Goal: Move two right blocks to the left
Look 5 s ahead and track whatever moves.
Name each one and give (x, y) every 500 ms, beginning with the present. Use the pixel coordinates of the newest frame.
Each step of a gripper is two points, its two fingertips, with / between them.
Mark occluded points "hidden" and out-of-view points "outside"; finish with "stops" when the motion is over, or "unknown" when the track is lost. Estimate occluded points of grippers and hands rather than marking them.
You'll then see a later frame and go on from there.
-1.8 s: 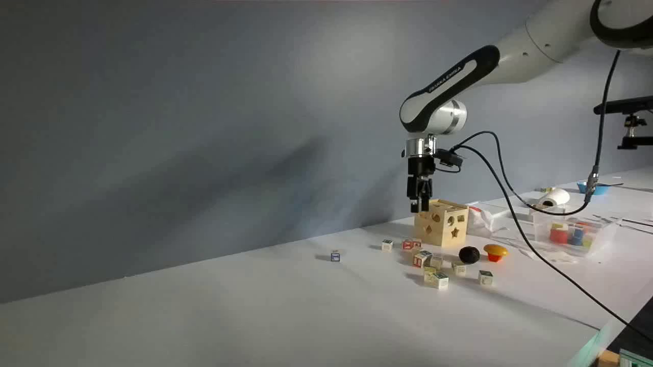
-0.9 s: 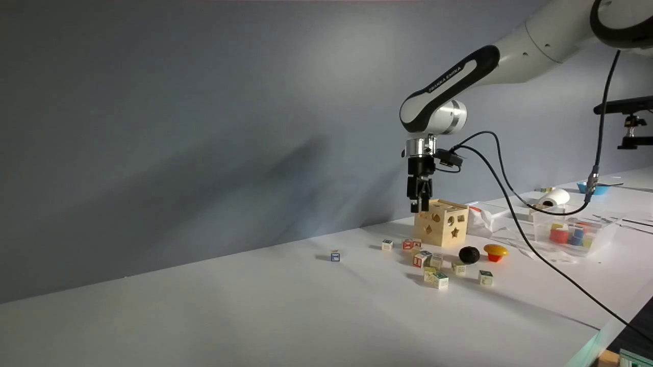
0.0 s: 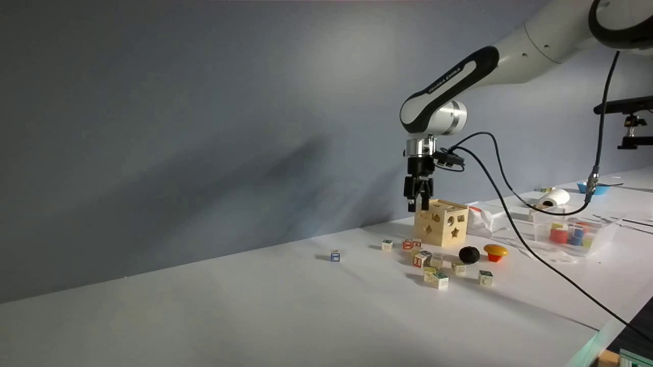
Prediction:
gripper: (426, 210)/(413, 212) (414, 208)/(394, 210) (428, 212)/(404, 212) (445, 228)/(420, 231) (439, 234)/(414, 237) (431, 233)/(406, 234) (430, 230)/(406, 231) (421, 231)/(398, 233) (420, 228)/(396, 228) (423, 229)/(399, 229) (424, 237)/(400, 237)

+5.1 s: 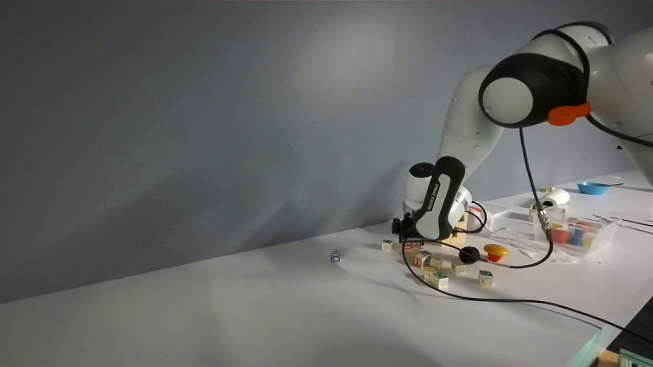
red-lettered wooden block: (407, 246) (407, 246) hidden hidden hidden hidden hidden hidden hidden hidden (396, 229)
red-lettered wooden block: (416, 245) (416, 245) hidden hidden hidden hidden hidden hidden hidden hidden (404, 229)
gripper: (424, 236)/(400, 237) (422, 235)/(398, 236) (419, 236)/(396, 236) (420, 240)/(396, 239) (425, 236)/(400, 235) (425, 239)/(400, 239) (428, 242)/(404, 242) (429, 242)/(405, 243) (427, 243)/(403, 245) (418, 239)/(401, 240) (409, 231)/(392, 231)

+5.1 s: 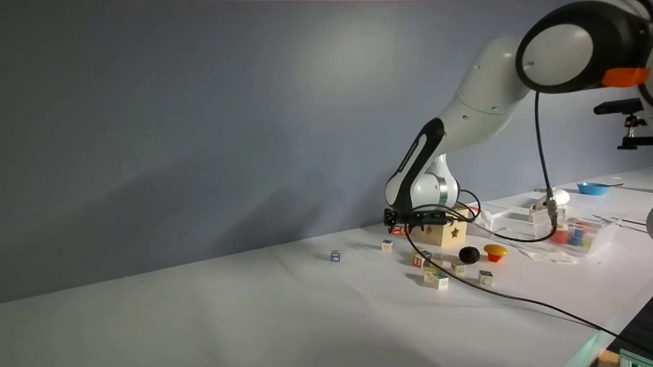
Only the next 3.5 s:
red-lettered wooden block: (396, 229) (375, 229) (374, 245) (389, 260) (387, 268) (384, 271) stops
red-lettered wooden block: (404, 229) (383, 230) (383, 247) (399, 263) (397, 269) stops
gripper: (407, 231)/(390, 231) (386, 233)/(369, 231) (387, 251)/(369, 249) (406, 263)/(387, 261) (403, 270)/(383, 269) (403, 270)/(377, 269) (391, 255)/(366, 257) (393, 228)/(371, 238)

